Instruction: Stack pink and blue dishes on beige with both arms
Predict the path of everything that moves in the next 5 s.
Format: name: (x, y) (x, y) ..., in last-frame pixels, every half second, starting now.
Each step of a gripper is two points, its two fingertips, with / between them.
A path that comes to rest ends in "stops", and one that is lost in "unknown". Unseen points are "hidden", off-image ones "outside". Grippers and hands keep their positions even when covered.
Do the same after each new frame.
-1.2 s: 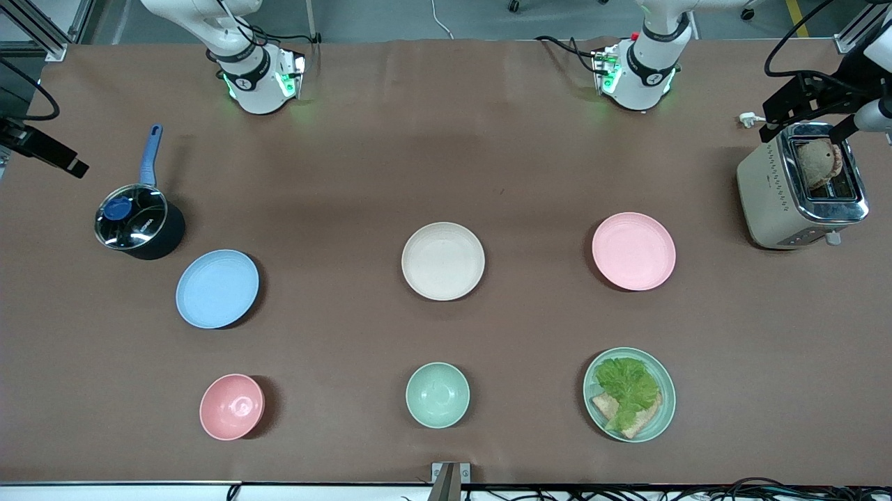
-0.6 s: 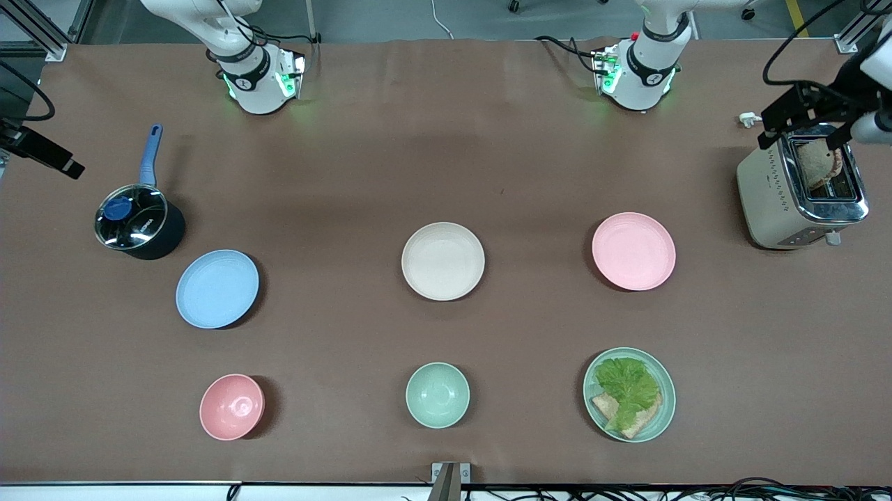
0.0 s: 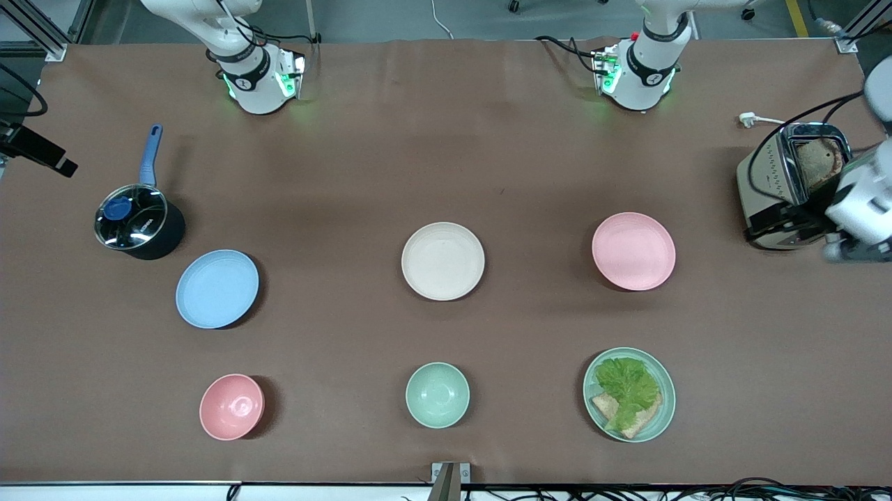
pink plate: (634, 250) (634, 250) (634, 250) (634, 250) (609, 251) (562, 251) (513, 254) (463, 263) (445, 256) stops
blue plate: (217, 288) (217, 288) (217, 288) (217, 288) (217, 288) (217, 288) (218, 289) (220, 291) (252, 295) (311, 283) (369, 271)
robot's left gripper: (752, 235)/(801, 234) (690, 257)/(729, 258) (666, 257)/(698, 255) (654, 255)/(677, 251) (661, 256)/(667, 255) (640, 259)/(642, 259) (536, 252)/(538, 252) (499, 257)/(501, 257) (481, 247)/(483, 247) (475, 253)/(497, 251) (549, 261)/(593, 256)
robot's right gripper: (22, 153)/(72, 171) (27, 166)/(77, 181) (69, 226)/(110, 234) (130, 275)/(162, 277) (167, 282)/(191, 282) (171, 280)/(192, 279) (188, 283)/(195, 283) (185, 286)/(186, 286) (214, 285)/(216, 285) (284, 274)/(286, 274) (347, 261)/(349, 262)

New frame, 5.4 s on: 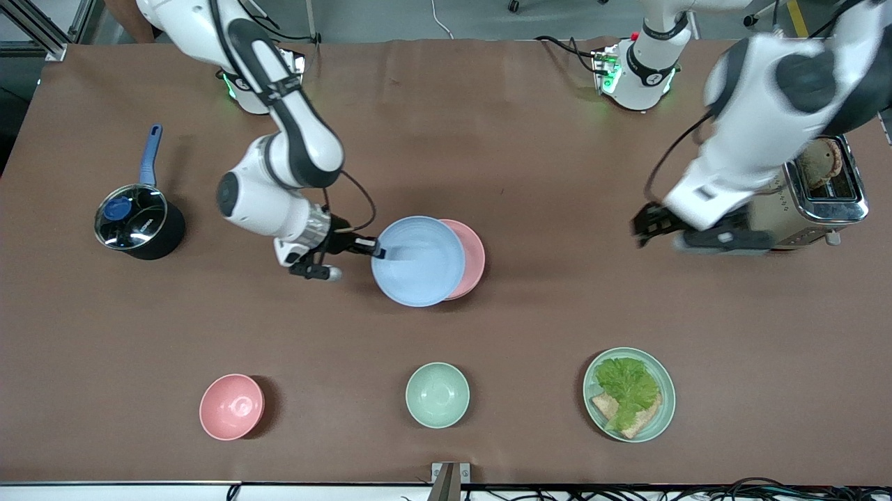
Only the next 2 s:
blue plate: (418, 262) (435, 259) (442, 257) stops
robot's left gripper: (644, 242)/(694, 244) (770, 180)/(833, 181) (829, 139)/outside (818, 129)/(890, 130) (801, 131)/(868, 132)
robot's right gripper: (381, 253)/(383, 254) (402, 248)/(404, 248) (398, 248)/(409, 251) (332, 278)/(359, 286) (229, 285)/(261, 292)

